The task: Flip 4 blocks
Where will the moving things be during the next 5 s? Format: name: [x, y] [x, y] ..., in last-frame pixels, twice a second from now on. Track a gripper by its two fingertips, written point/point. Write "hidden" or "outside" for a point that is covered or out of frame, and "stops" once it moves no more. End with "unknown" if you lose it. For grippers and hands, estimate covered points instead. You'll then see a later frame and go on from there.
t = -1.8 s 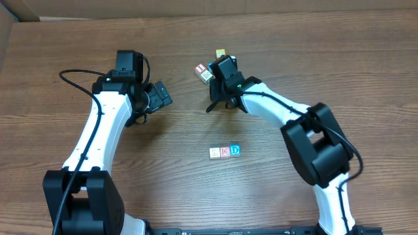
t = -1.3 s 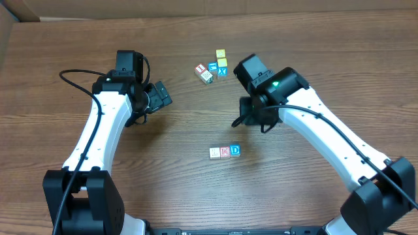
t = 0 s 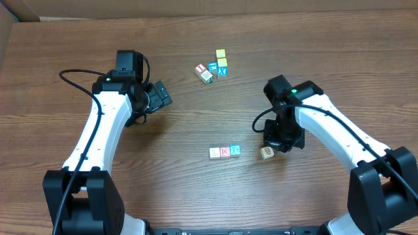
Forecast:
white picture block: [267, 153] [267, 153] [264, 152] [261, 151] [257, 150] [253, 150] [248, 151] [247, 151] stops
robot's right gripper: [275, 150]/[276, 150] [284, 152]/[285, 152] [271, 156]/[272, 157] [268, 156]/[269, 157] [265, 153]/[268, 154] [260, 145]/[264, 147] [254, 149]/[259, 150] [253, 146]/[258, 149] [254, 152]/[259, 155] [254, 155]/[259, 158] [251, 157]/[256, 160]

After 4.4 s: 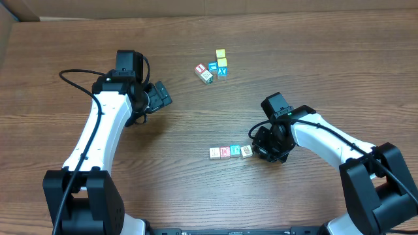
white wooden block: [215, 153] [214, 153] [214, 153] [214, 153] [214, 153] [214, 153] [214, 153] [214, 153] [213, 153] [213, 149] [213, 143]
red M block: [225, 153] [224, 153] [223, 153] [223, 153] [223, 153] [223, 153] [223, 153] [223, 153] [223, 152] [223, 149] [222, 145]
robot's left gripper: [137, 115]/[165, 100] [137, 115]/[165, 100] [137, 115]/[165, 100] [138, 109]/[165, 94] [156, 129]/[158, 128] [192, 145]/[192, 145] [202, 152]/[202, 152] [203, 152]/[203, 152] [205, 153]/[206, 153] [205, 147]/[206, 147] [205, 138]/[206, 138]
robot's right gripper: [255, 155]/[260, 157] [250, 158]/[255, 161] [256, 156]/[260, 157] [258, 151]/[258, 151] [258, 152]/[258, 152] [257, 150]/[257, 150] [252, 149]/[252, 149] [250, 148]/[250, 148] stops

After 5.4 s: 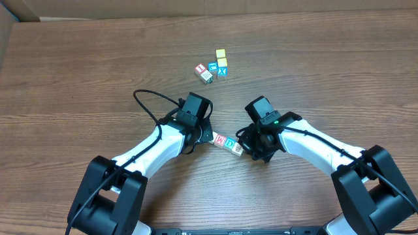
white picture block: [238, 149] [231, 153] [221, 158] [217, 158] stops
white wooden block: [212, 137] [211, 134] [210, 131] stops
red M block: [220, 141] [217, 140] [214, 140] stops
blue D block: [229, 144] [224, 146] [218, 149] [215, 149] stops
robot's left gripper: [201, 133]/[203, 133] [200, 129]/[202, 128] [201, 126]/[204, 125] [201, 125]/[204, 125] [202, 124]/[204, 123] [202, 124]/[204, 124] [199, 116]/[203, 116] [185, 114]/[185, 114] [188, 140]/[188, 140] [195, 160]/[195, 160] [202, 159]/[202, 159]
robot's right gripper: [244, 151]/[244, 151] [236, 158]/[236, 158] [224, 165]/[225, 166] [220, 166]/[221, 168] [215, 166]/[217, 169] [218, 166]/[223, 172] [221, 168]/[224, 171] [222, 149]/[222, 149] [232, 141]/[232, 141] [232, 140]/[232, 140] [228, 143]/[228, 143]

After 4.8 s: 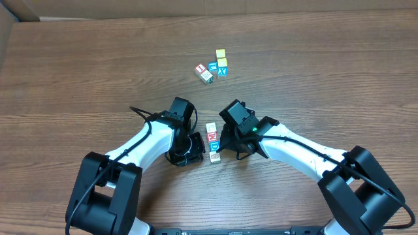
robot's left gripper: [200, 159]/[200, 159] [202, 160]/[202, 160] [203, 160]/[204, 160] [206, 161]/[206, 161] [206, 160]/[206, 160] [207, 159]/[207, 159] [207, 158]/[207, 158] [201, 160]/[201, 160] [189, 124]/[189, 124] [156, 110]/[185, 104] [144, 112]/[175, 103]
robot's right gripper: [228, 142]/[228, 142] [228, 144]/[228, 144] [224, 146]/[224, 146] [224, 146]/[224, 146] [222, 146]/[222, 146] [222, 146]/[222, 146] [221, 145]/[222, 145] [225, 144]/[225, 144] [242, 149]/[242, 149] [266, 127]/[281, 131] [287, 111]/[315, 122]

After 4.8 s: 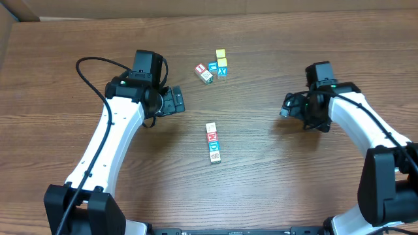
robot's right gripper: [283, 112]/[312, 122] [287, 111]/[315, 122] [287, 111]/[315, 122] [293, 95]/[322, 107] [337, 85]/[374, 95] [370, 132]/[414, 133] [356, 124]/[398, 122] [361, 134]/outside [344, 140]/[407, 114] [339, 157]/[401, 134] [335, 171]/[394, 152]

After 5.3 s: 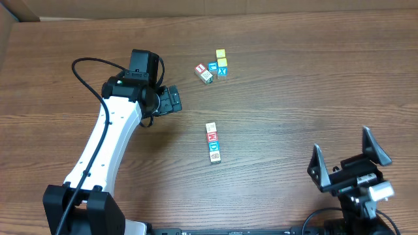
robot's left gripper: [143, 111]/[175, 103] [143, 111]/[175, 103] [143, 111]/[175, 103] [143, 111]/[175, 103] [143, 111]/[175, 103] [143, 111]/[175, 103] [135, 108]/[169, 99] [123, 134]/[160, 124] [123, 145]/[158, 136] [109, 129]/[144, 126] [81, 138]/[123, 146]
robot's right gripper: [317, 145]/[364, 129] [299, 137]/[334, 128] [304, 135]/[340, 129] stops

